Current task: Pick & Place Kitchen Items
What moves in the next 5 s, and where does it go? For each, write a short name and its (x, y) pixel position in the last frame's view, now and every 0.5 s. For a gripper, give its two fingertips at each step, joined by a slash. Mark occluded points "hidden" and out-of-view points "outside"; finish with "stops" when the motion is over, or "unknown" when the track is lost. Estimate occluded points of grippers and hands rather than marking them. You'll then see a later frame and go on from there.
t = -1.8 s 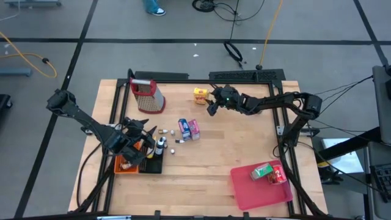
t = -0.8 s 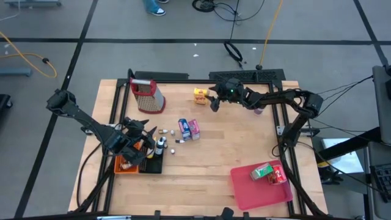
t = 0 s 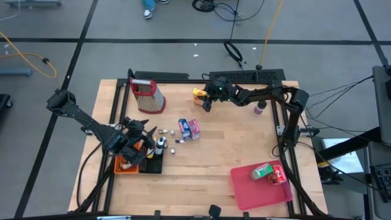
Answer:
yellow food box: (200, 97) (203, 98) (218, 123) (235, 153) (252, 183) (267, 192) (273, 188) (272, 189) (269, 191) stops
robot's left gripper: (149, 120)/(157, 127) (149, 120)/(157, 127) (149, 120)/(157, 127) (149, 121)/(157, 128) (149, 121)/(157, 128) (149, 121)/(157, 128) (151, 122)/(158, 128) (151, 121)/(158, 128) (151, 121)/(158, 128) (151, 121)/(159, 128) (160, 119)/(167, 127)
robot's right gripper: (197, 96)/(199, 92) (200, 97)/(201, 95) (211, 116)/(212, 114) (230, 151)/(230, 148) (250, 181)/(250, 178) (266, 192)/(265, 189) (272, 183)/(272, 181) (270, 183)/(270, 177) (270, 183)/(271, 176) (268, 187)/(267, 181) (230, 162)/(231, 154)

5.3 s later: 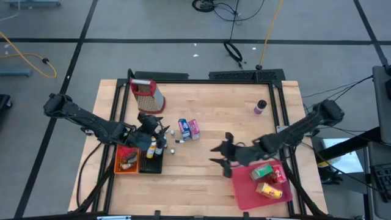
pink food box: (194, 130) (194, 130) (194, 130) (192, 127) (191, 126) (192, 125) (195, 127) (204, 141) (221, 166) (241, 187) (249, 193)
robot's left gripper: (164, 118)/(170, 126) (166, 114)/(173, 121) (170, 111)/(176, 118) (173, 110)/(179, 117) (184, 111)/(188, 119) (186, 112)/(190, 120) (184, 111)/(189, 118) (182, 109)/(187, 117) (181, 111)/(185, 119) (182, 114)/(186, 122) (182, 115)/(186, 123)
robot's right gripper: (209, 159)/(210, 151) (200, 143)/(202, 137) (198, 135)/(201, 129) (193, 133)/(196, 127) (193, 131)/(195, 127) (194, 128)/(194, 128) (196, 129)/(196, 128) (209, 141)/(209, 141) (228, 172)/(228, 172) (250, 192)/(250, 192) (256, 194)/(256, 194)

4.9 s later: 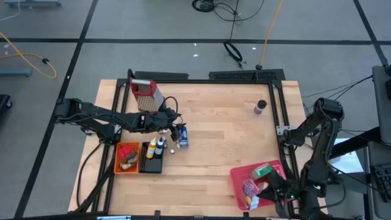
pink food box: (250, 194) (244, 188) (248, 194) stops
robot's left gripper: (182, 115)/(186, 123) (182, 115)/(186, 123) (182, 115)/(186, 123) (182, 115)/(185, 124) (175, 112)/(180, 121) (176, 125)/(175, 135) (178, 126)/(177, 136) (184, 127)/(182, 137) stops
robot's right gripper: (257, 195)/(257, 195) (251, 191)/(251, 189) (253, 197)/(253, 189) (251, 187)/(251, 180) (222, 159)/(224, 153) (204, 155)/(205, 149) (196, 150)/(197, 144) (194, 144)/(195, 139) (187, 146)/(188, 141) (188, 141)/(190, 136) (190, 137)/(191, 136)

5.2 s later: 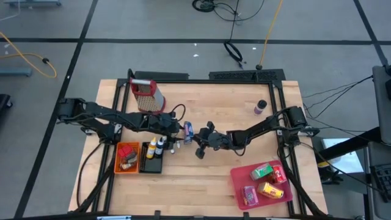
blue food box: (188, 133) (198, 141) (217, 154) (234, 165) (247, 172) (246, 172) (246, 177) (253, 181) stops
robot's left gripper: (184, 129)/(184, 139) (183, 124)/(184, 134) (183, 125)/(184, 135) (183, 126)/(184, 136) (183, 126)/(185, 135) (184, 126)/(185, 135) (184, 126)/(185, 135) (184, 126)/(185, 135) (185, 125)/(186, 135) (178, 125)/(180, 134) (173, 123)/(175, 132)
robot's right gripper: (191, 137)/(191, 137) (200, 141)/(200, 141) (224, 158)/(224, 158) (245, 176)/(245, 176) (254, 175)/(254, 175) (253, 174)/(253, 174) (251, 175)/(251, 170) (251, 173)/(251, 166) (226, 163)/(227, 157) (212, 158)/(212, 152) (206, 159)/(206, 154)

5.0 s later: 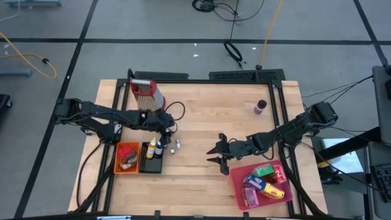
robot's left gripper: (173, 123)/(175, 132) (172, 126)/(173, 135) (174, 130)/(175, 133) (173, 131)/(173, 133) (165, 133)/(165, 135) (158, 147)/(158, 148) (155, 152)/(155, 156) (160, 146)/(161, 153) (171, 148)/(172, 155) stops

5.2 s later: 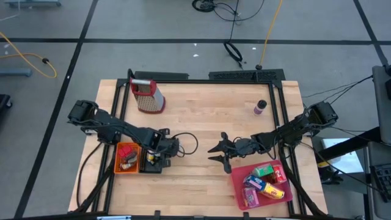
robot's left gripper: (172, 148)/(172, 153) (173, 150)/(173, 150) (180, 152)/(180, 155) (181, 152)/(181, 158) (181, 151)/(181, 157) (183, 153)/(184, 158) (181, 151)/(181, 153) (165, 149)/(165, 151) (148, 154)/(149, 156) (149, 150)/(152, 157) (170, 146)/(171, 152)

